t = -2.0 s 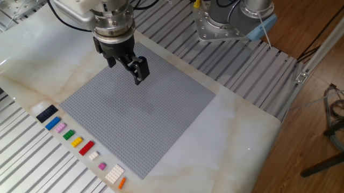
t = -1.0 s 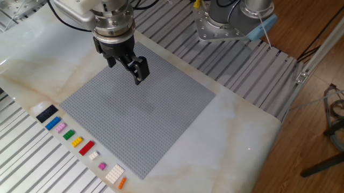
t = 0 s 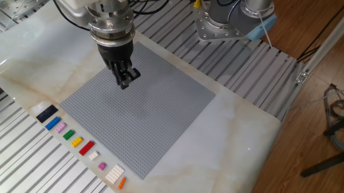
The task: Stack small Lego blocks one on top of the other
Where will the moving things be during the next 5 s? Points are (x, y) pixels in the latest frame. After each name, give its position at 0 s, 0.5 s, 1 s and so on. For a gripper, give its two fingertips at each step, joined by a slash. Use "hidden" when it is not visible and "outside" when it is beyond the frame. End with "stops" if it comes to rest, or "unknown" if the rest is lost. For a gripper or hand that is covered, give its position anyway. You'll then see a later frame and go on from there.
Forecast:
gripper: (123, 85)/(122, 84) (120, 84)/(120, 84) (112, 80)/(112, 80) (108, 80)/(108, 80) (108, 80)/(108, 80) (113, 79)/(113, 79) (113, 80)/(113, 80) (111, 81)/(111, 81) (111, 81)/(110, 80) (108, 79)/(107, 78) (99, 80)/(98, 79)

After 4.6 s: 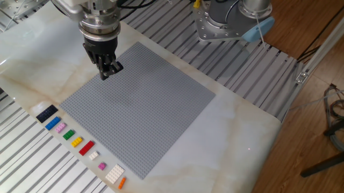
gripper: (105, 78)/(105, 78) (94, 81)/(93, 81) (73, 88)/(73, 88) (73, 91)/(73, 91) (71, 91)/(70, 91) (61, 97)/(61, 97) (51, 106)/(51, 106) (50, 110)/(50, 110) (48, 113)/(48, 112) (40, 117)/(40, 117) (41, 115)/(39, 113)

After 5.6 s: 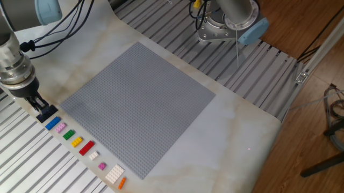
gripper: (45, 116)/(39, 111) (48, 115)/(41, 109) (52, 116)/(43, 109) (51, 119)/(42, 112) (50, 121)/(41, 114) (50, 122)/(41, 116) (50, 124)/(41, 117) (48, 124)/(43, 119) (46, 121)/(43, 119) (44, 118)/(43, 118) (44, 117)/(44, 116)

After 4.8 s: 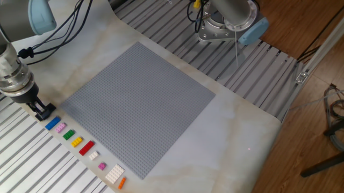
black Lego plate: (46, 112) (48, 109) (54, 110) (63, 111) (76, 116) (87, 117) stops
gripper: (44, 117)/(43, 117) (46, 114)/(45, 114) (50, 112)/(50, 112) (61, 115)/(60, 115) (75, 120)/(75, 120) (86, 120)/(86, 120) (89, 124)/(89, 124) (90, 125)/(89, 124) (85, 123)/(85, 123) (84, 122)/(84, 122) (86, 121)/(86, 121)

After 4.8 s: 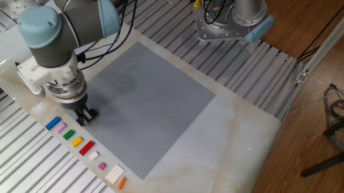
black Lego plate: (87, 117) (91, 116) (94, 116) (96, 115) (97, 115) (96, 116) (96, 117) (95, 118) (94, 120) (94, 121) (92, 123)
gripper: (84, 121)/(84, 121) (88, 121)/(88, 121) (91, 120)/(91, 119) (94, 119)/(94, 119) (95, 120)/(94, 120) (93, 122)/(93, 122) (93, 124)/(90, 121) (95, 127)/(87, 120) (97, 129)/(90, 123) (95, 124)/(93, 122) (91, 124)/(90, 124)

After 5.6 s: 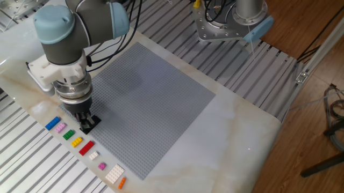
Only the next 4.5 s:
gripper: (89, 127)/(88, 126) (91, 127)/(91, 126) (90, 125)/(89, 125) (88, 125)/(88, 125) (92, 121)/(92, 121) (95, 121)/(95, 121) (95, 120)/(95, 120) (89, 114)/(89, 114) (71, 105)/(71, 105) (63, 89)/(63, 89)

